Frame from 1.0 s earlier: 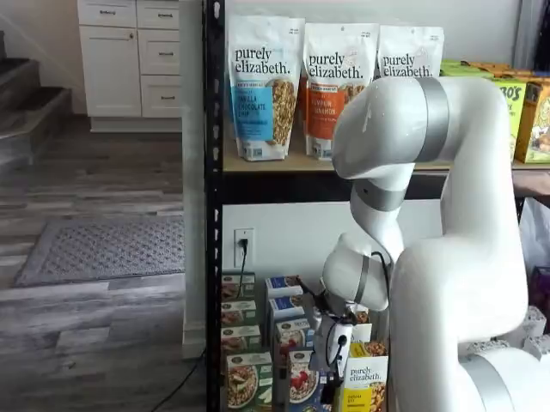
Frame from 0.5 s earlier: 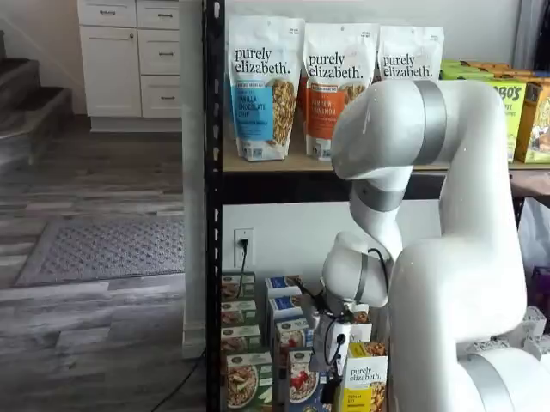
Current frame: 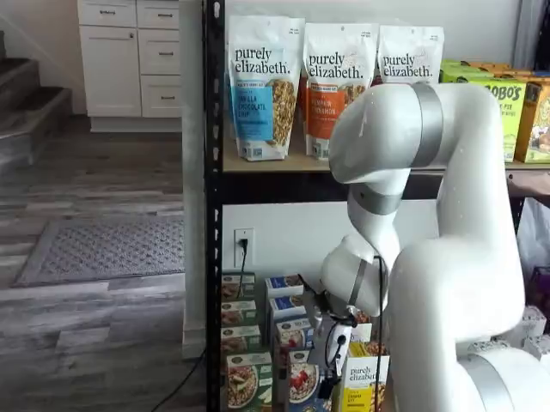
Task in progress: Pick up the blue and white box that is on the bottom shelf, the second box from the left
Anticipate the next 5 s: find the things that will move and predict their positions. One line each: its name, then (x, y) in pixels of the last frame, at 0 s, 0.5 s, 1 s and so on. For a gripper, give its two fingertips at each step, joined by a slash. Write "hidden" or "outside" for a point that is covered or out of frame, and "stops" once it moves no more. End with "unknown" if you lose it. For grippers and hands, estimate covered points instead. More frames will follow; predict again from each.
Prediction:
robot gripper: (323, 398)/(316, 379) (320, 390)/(313, 372) (317, 385)/(311, 367) (315, 380)/(309, 363) (314, 376)/(309, 360) (315, 378)/(310, 363) (315, 383)/(311, 369) (315, 385)/(312, 374) stops

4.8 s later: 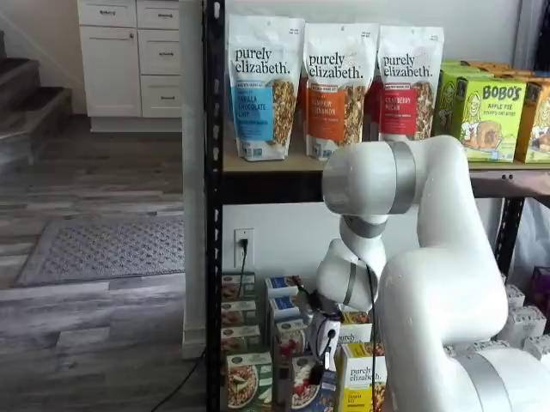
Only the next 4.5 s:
blue and white Flax Plus box: (312, 400) (313, 403) (317, 409) (326, 410) (334, 410) (342, 410) (349, 409) (356, 401) (361, 380) (362, 363)
robot gripper: (314, 384)/(312, 376) (315, 386)/(313, 379) (319, 392)/(316, 384) (327, 403)/(324, 393) (337, 407)/(333, 398) (344, 402)/(340, 392) (351, 391)/(347, 382) (359, 378)/(354, 370) (365, 355)/(360, 347) (368, 336)/(363, 329)

